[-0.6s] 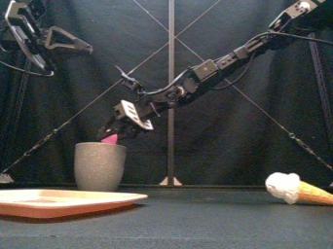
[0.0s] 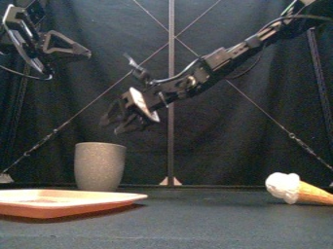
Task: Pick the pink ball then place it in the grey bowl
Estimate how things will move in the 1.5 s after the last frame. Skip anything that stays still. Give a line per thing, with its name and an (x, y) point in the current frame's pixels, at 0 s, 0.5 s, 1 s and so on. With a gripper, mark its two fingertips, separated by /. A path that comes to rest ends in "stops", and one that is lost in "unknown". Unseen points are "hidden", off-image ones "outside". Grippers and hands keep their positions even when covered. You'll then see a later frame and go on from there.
left gripper: (91, 54)/(89, 57) (89, 57)/(87, 61) (87, 63)/(85, 66) (84, 68)/(82, 72)
right gripper: (100, 125)/(115, 133) (161, 86)/(171, 100) (170, 83)/(177, 99) (179, 81)/(183, 98)

